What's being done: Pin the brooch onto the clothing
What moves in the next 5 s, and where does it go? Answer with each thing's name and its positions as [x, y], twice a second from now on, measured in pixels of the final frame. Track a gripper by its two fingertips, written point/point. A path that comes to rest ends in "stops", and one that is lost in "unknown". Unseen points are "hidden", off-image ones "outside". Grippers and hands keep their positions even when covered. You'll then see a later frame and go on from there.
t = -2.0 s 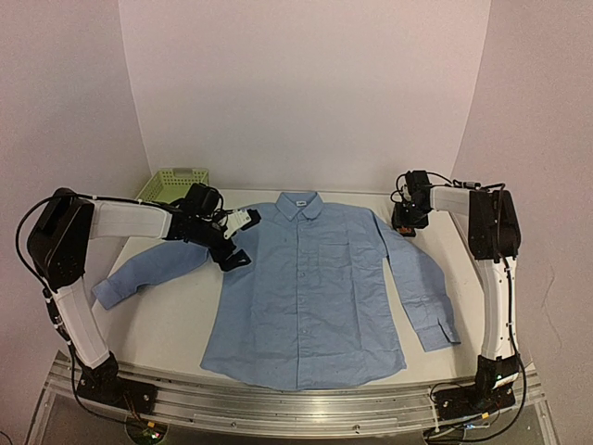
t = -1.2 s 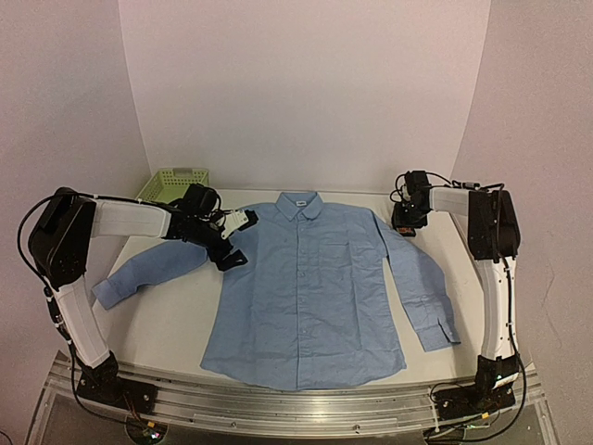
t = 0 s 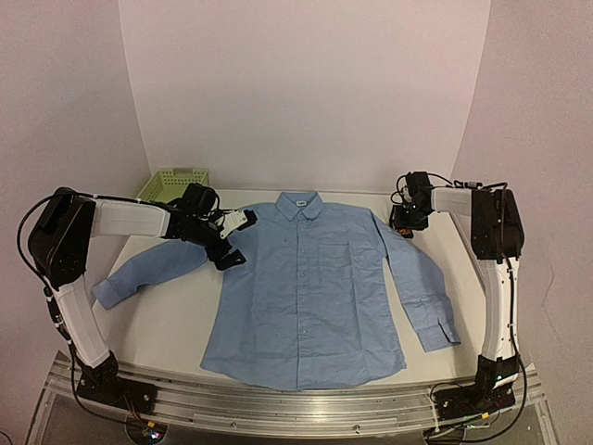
red and gold leaf brooch: [402, 228] [402, 228] [402, 228] [403, 227] hidden hidden [304, 221] [281, 228] stops
robot's left gripper: [229, 235]/[243, 261] [227, 234]/[241, 261] [226, 234]/[240, 261] [225, 235]/[240, 261] [226, 235]/[240, 261] [245, 213]/[246, 248] [269, 199]/[261, 233] [274, 208]/[268, 229] [276, 216]/[271, 232] [274, 223]/[272, 228] [273, 225]/[272, 226]
robot's right gripper: [396, 224]/[409, 225] [394, 226]/[409, 226] [397, 226]/[409, 226] [397, 224]/[408, 225] [399, 215]/[410, 216] [361, 204]/[371, 202] [297, 225]/[305, 219] [275, 232]/[282, 224] [273, 232]/[279, 225] stops

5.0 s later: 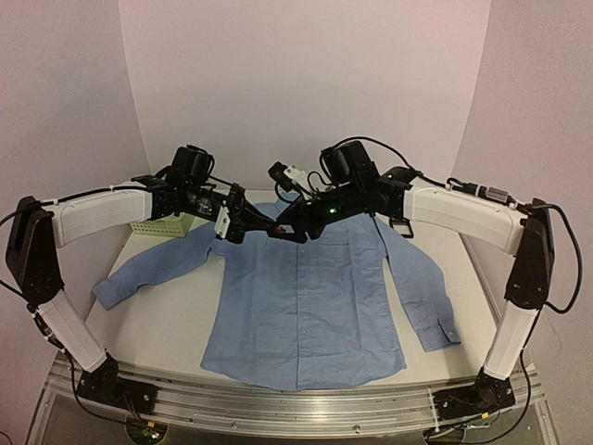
red and gold leaf brooch: [277, 228] [266, 233] [250, 268] [252, 275] [252, 273] [252, 271] [251, 270] [253, 266] [262, 228] [273, 156] [272, 153]
robot's left gripper: [273, 225]/[272, 227] [264, 220]/[264, 221] [249, 264]/[249, 264] [249, 270]/[249, 270] [251, 270]/[251, 271] [251, 267]/[251, 267] [249, 266]/[249, 266] [250, 255]/[254, 259] [227, 198]/[233, 204] [243, 173]/[247, 185] [256, 160]/[259, 169]
robot's right gripper: [268, 233]/[278, 222] [276, 221]/[297, 201] [282, 268]/[299, 249] [268, 268]/[278, 257] [259, 271]/[265, 265] [259, 276]/[263, 272] [257, 272]/[258, 272] [259, 270]/[259, 270] [271, 231]/[271, 231] [276, 164]/[276, 164] [274, 161]/[274, 161]

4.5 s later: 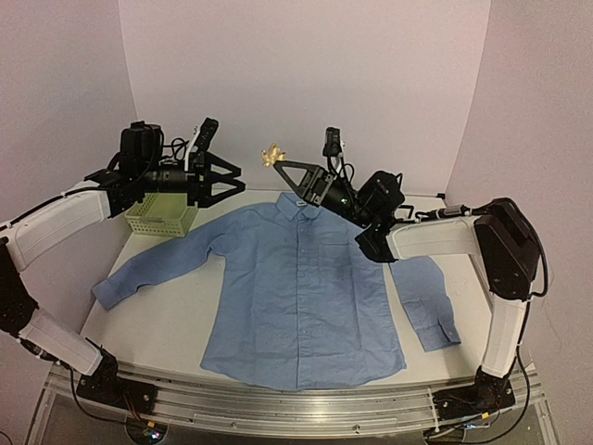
red and gold leaf brooch: [273, 156] [272, 153] [271, 151] [271, 150] [269, 150] [268, 151] [262, 155] [240, 173] [241, 209] [246, 209] [247, 215]
robot's left gripper: [240, 173]/[244, 186] [256, 160]/[259, 169] [260, 157]/[262, 162] [264, 159]/[265, 161] [264, 160]/[265, 161] [265, 159]/[265, 161] [265, 159]/[265, 160] [222, 205]/[223, 205] [235, 213]/[235, 213] [242, 215]/[242, 215] [243, 219]/[243, 219]
robot's right gripper: [276, 165]/[276, 165] [274, 161]/[274, 161] [274, 161]/[274, 161] [274, 160]/[274, 160] [273, 159]/[273, 159] [270, 162]/[270, 162] [271, 165]/[271, 165] [290, 204]/[302, 207] [281, 200]/[306, 204] [285, 234]/[304, 233] [281, 231]/[300, 227]

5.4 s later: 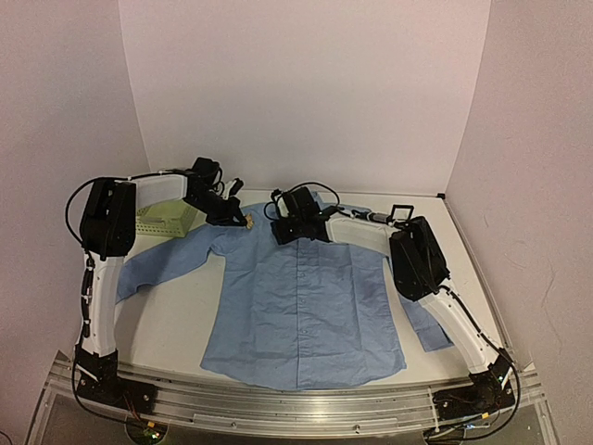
red and gold leaf brooch: [248, 221] [246, 220] [245, 221] [244, 222] [243, 222] [242, 225] [240, 235] [240, 235] [241, 234] [245, 237] [245, 239]
robot's left gripper: [244, 225]/[244, 225] [241, 223]/[241, 223] [241, 226]/[241, 226] [238, 222]/[238, 222] [239, 222]/[239, 222] [237, 232]/[238, 232] [236, 240]/[237, 240] stops
robot's right gripper: [274, 232]/[290, 225] [279, 236]/[283, 235] [280, 235]/[280, 235] [275, 210]/[276, 210] [278, 209]/[283, 208] [282, 219]/[290, 218] [283, 237]/[292, 236] [283, 235]/[294, 233] [273, 234]/[288, 233] stops

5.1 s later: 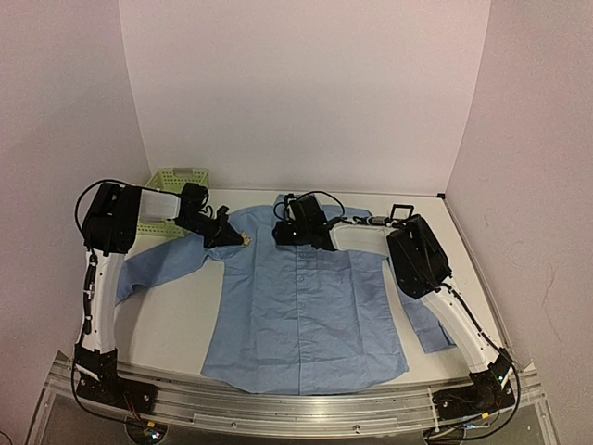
red and gold leaf brooch: [245, 239] [247, 241] [246, 241] [246, 240] [248, 238] [250, 237] [255, 236] [256, 236] [257, 235] stops
robot's left gripper: [241, 242]/[241, 241] [243, 245]/[244, 244] [241, 244]/[242, 243] [242, 243]/[242, 243] [244, 241]/[244, 240] [247, 240]/[247, 240] [250, 240]/[251, 240] [252, 239]/[252, 239] [254, 238]/[254, 238] [260, 237]/[261, 237] [259, 239]/[259, 239]
robot's right gripper: [274, 234]/[286, 234] [273, 235]/[288, 235] [272, 232]/[278, 233] [269, 244]/[269, 244] stops

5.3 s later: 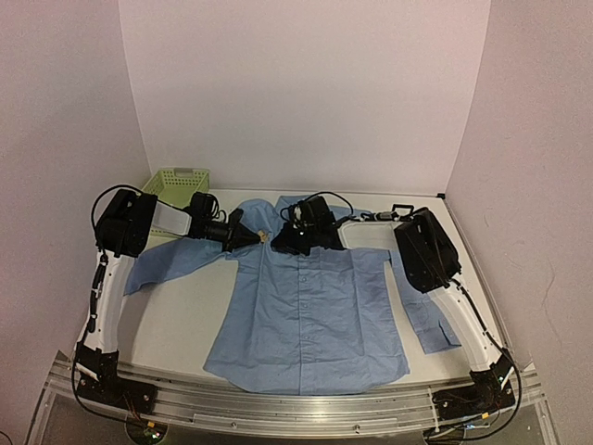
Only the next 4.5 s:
robot's right gripper: [273, 243]/[276, 245] [280, 220]/[290, 228] [278, 227]/[282, 233] [268, 236]/[271, 239] [267, 236]/[270, 240] [270, 222]/[278, 228] [265, 239]/[266, 240] [264, 240]/[266, 242] [262, 248]/[272, 252] [264, 247]/[276, 251]

